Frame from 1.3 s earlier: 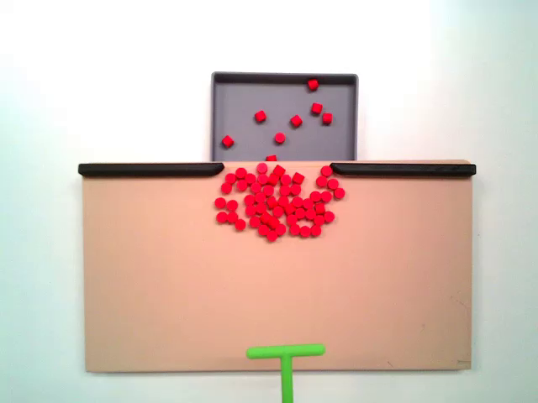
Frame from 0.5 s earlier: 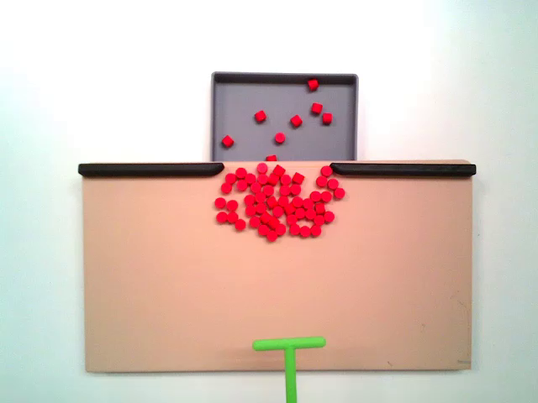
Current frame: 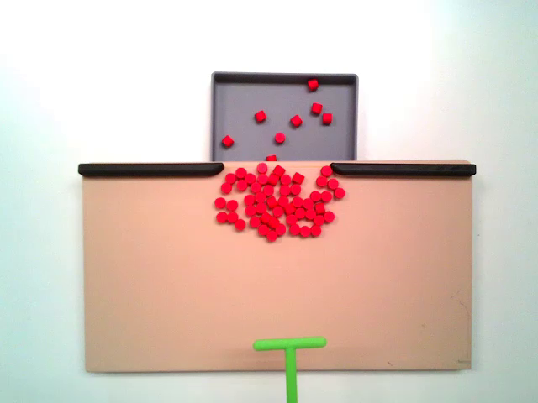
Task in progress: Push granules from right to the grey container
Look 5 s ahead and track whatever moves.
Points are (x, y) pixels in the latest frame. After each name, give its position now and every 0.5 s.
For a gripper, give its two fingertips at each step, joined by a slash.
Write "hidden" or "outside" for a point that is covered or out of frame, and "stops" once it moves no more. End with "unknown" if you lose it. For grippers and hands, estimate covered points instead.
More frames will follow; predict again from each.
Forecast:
green T-shaped pusher with brown handle: (292, 386) (289, 386) (287, 386) (294, 380) (337, 352) (380, 325) (400, 301) (405, 278) (404, 257) (403, 241) (403, 230)
black robot gripper: outside outside outside outside outside (411, 354)/(438, 332) (420, 337)/(440, 313) (434, 308)/(445, 279) (435, 285)/(444, 256) (432, 267)/(442, 239) (433, 256)/(442, 227)

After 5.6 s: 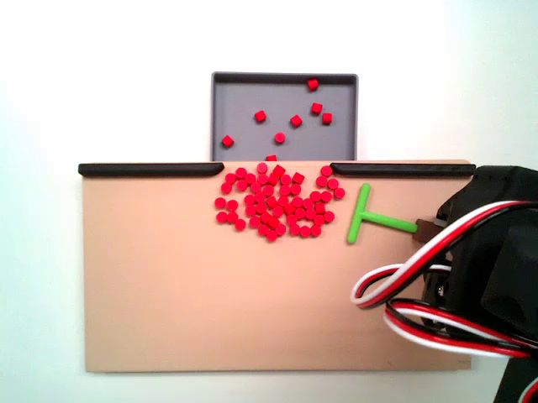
green T-shaped pusher with brown handle: (397, 223) (392, 221) (389, 216) (382, 215) (375, 213) (369, 212) (366, 212) (363, 212) (361, 212) (360, 211) (357, 209)
black robot gripper: (427, 249)/(435, 220) (422, 246)/(431, 217) (419, 240)/(427, 212) (412, 238)/(419, 210) (403, 236)/(411, 208) (397, 235)/(405, 206) (394, 234)/(401, 206) (391, 234)/(398, 206) (389, 234)/(397, 206) (388, 234)/(395, 205) (384, 233)/(392, 204)

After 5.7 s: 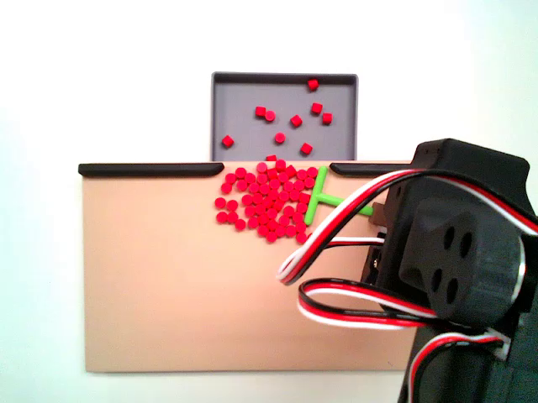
green T-shaped pusher with brown handle: (352, 206) (349, 204) (347, 203) (345, 202) (343, 201) (341, 200) (346, 199) (355, 217) (329, 298) (291, 347) (262, 354)
black robot gripper: (378, 231)/(388, 203) (375, 230)/(384, 202) (372, 229)/(382, 201) (370, 228)/(380, 200) (368, 227)/(378, 199) (366, 226)/(376, 199) (371, 226)/(382, 198) (375, 252)/(395, 225) (328, 339)/(361, 327) (277, 388)/(315, 388) (244, 394)/(280, 396)

